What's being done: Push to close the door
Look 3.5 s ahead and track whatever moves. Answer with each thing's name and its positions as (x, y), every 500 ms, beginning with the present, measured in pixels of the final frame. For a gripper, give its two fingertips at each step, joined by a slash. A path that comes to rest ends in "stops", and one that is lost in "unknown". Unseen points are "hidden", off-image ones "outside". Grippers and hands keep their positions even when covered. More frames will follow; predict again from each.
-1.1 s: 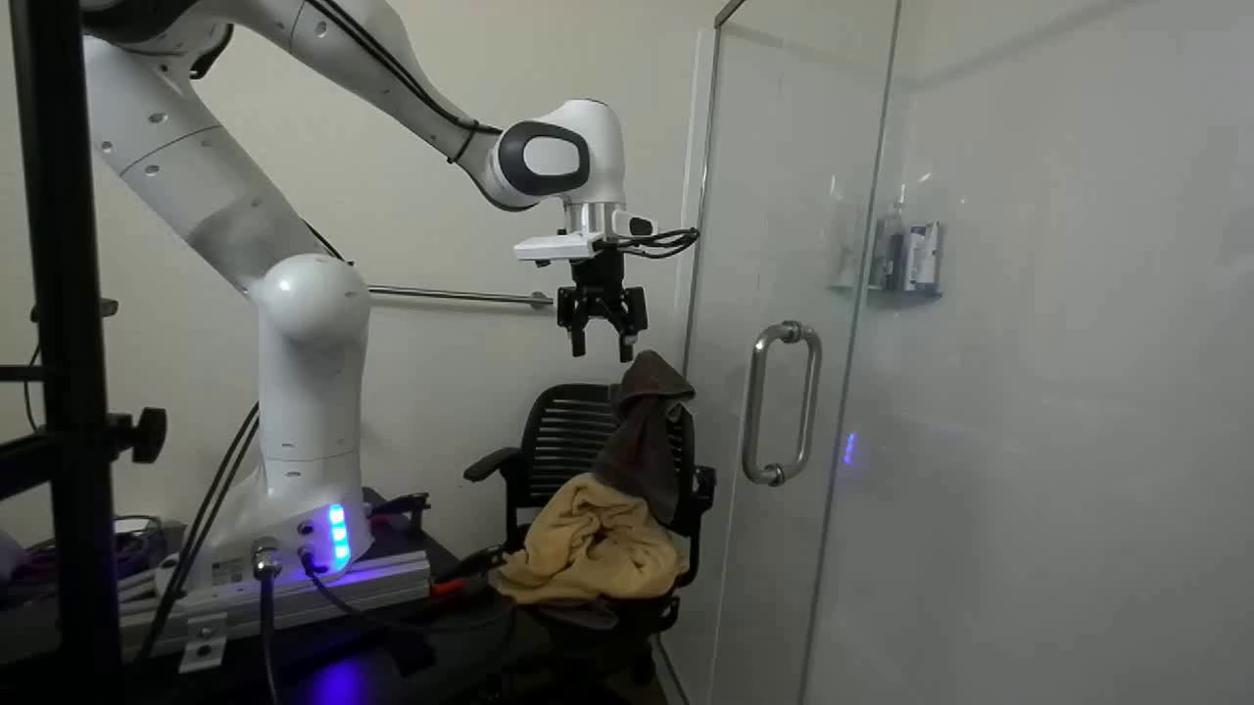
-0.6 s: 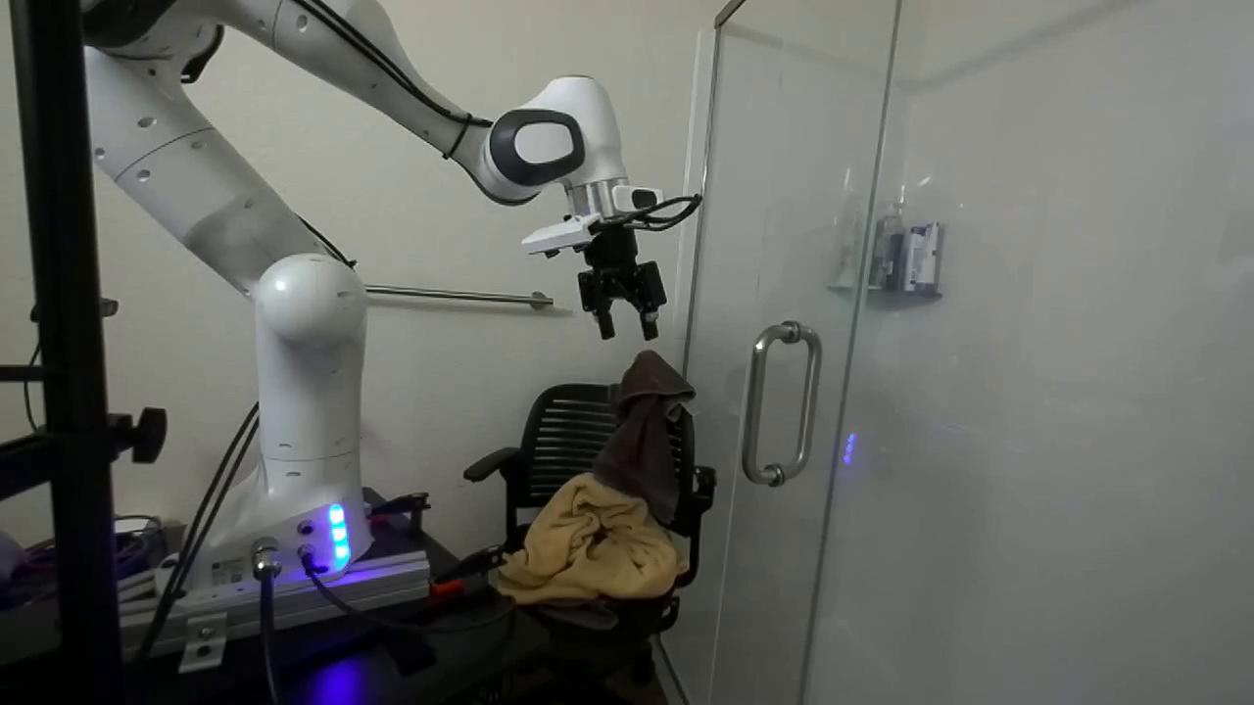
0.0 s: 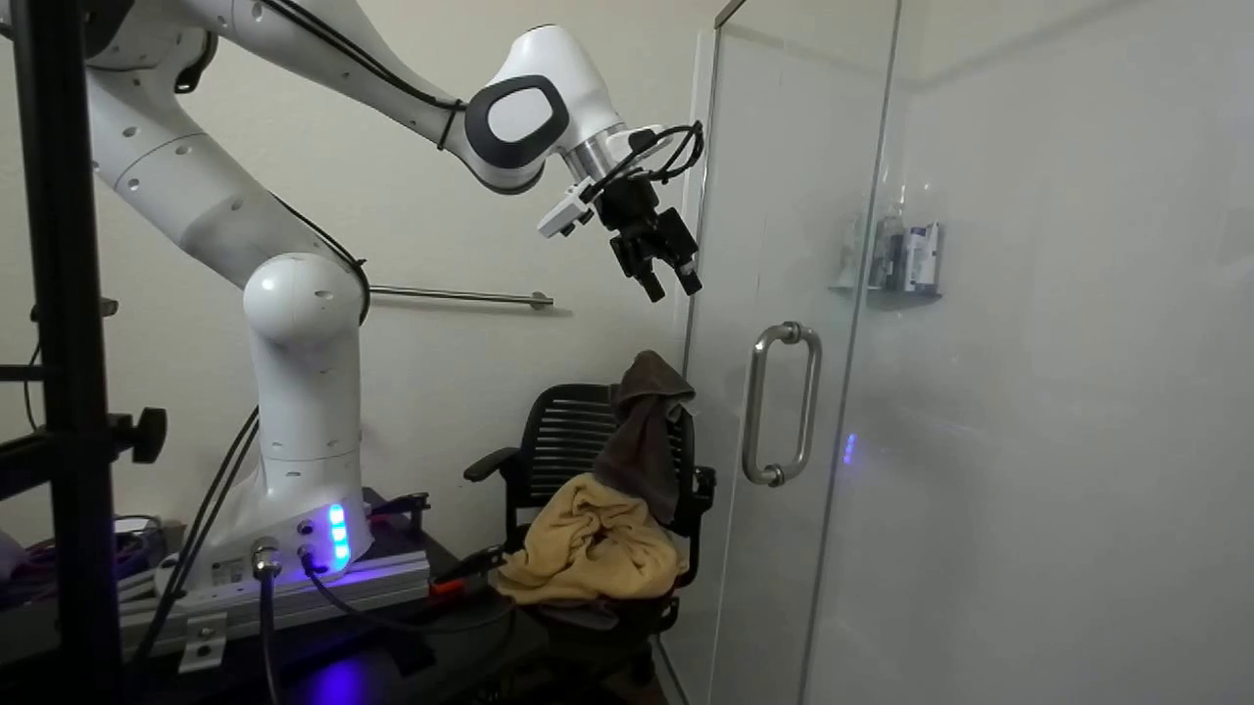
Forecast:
glass shower door with metal handle: (995, 356) (995, 356) (995, 356) (1000, 356) (1017, 356) (1037, 357) (1052, 358) (1052, 358)
black two-finger gripper: (656, 300)/(694, 292) (696, 290)/(731, 283) (735, 280)/(768, 274) (747, 289)/(786, 286) (782, 295)/(823, 288) (802, 305)/(843, 296) (751, 320)/(793, 318) (743, 321)/(786, 319)

